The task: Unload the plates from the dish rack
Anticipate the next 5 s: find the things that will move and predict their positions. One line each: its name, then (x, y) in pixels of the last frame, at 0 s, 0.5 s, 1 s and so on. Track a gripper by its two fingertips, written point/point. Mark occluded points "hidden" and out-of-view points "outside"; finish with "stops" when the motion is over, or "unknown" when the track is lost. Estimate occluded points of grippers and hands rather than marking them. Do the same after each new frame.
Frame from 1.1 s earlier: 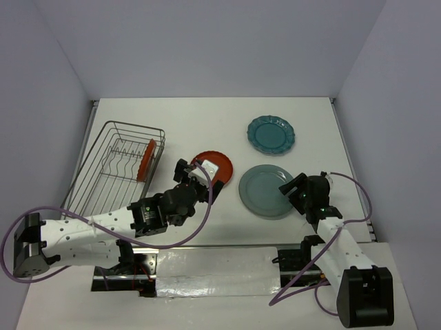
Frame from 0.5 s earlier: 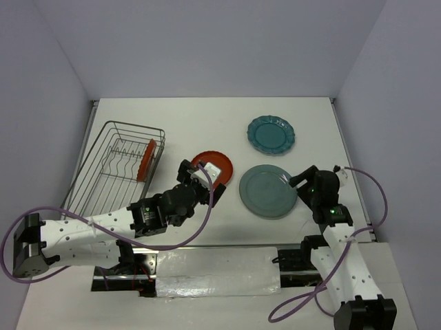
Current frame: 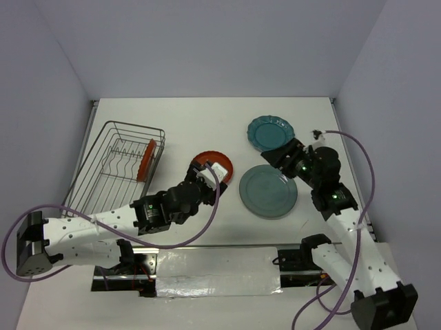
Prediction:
red scalloped plate: (146, 160) (146, 160) (146, 160) (146, 160) (146, 160) (146, 160) (143, 160) (141, 150) (147, 127) (166, 129) (190, 147)
robot's left gripper: (205, 168)/(221, 181) (142, 137)/(163, 140) (129, 147)/(137, 147) (137, 151)/(147, 151) (141, 157)/(150, 157) (144, 156)/(148, 156) (149, 156)/(149, 156) (146, 142)/(146, 142) (154, 135)/(154, 135) (190, 122)/(190, 122) (200, 156)/(200, 156)
robot's right gripper: (263, 153)/(272, 160) (252, 162)/(262, 167) (251, 163)/(261, 168) (252, 162)/(261, 167) (251, 162)/(261, 167) (251, 162)/(261, 167) (251, 162)/(261, 167) (251, 162)/(261, 167) (251, 163)/(261, 167) (252, 162)/(262, 168) (262, 159)/(273, 166)

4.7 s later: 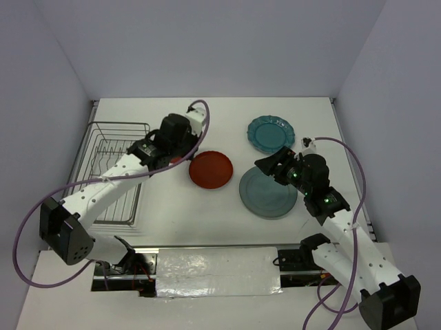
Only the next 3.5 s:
red scalloped plate: (174, 144) (198, 149) (204, 159) (208, 164) (210, 167) stops
robot's left gripper: (196, 147)/(196, 147) (210, 160)/(210, 160) (219, 172)/(219, 172) (225, 176)/(225, 176) (224, 178)/(226, 180) (221, 173)/(228, 180) (222, 165)/(223, 166) (202, 149)/(225, 163)
robot's right gripper: (256, 161)/(267, 168) (264, 159)/(275, 166) (265, 158)/(276, 166) (266, 158)/(277, 166) (266, 158)/(277, 166) (266, 158)/(277, 166) (263, 159)/(276, 167) (251, 162)/(265, 171)

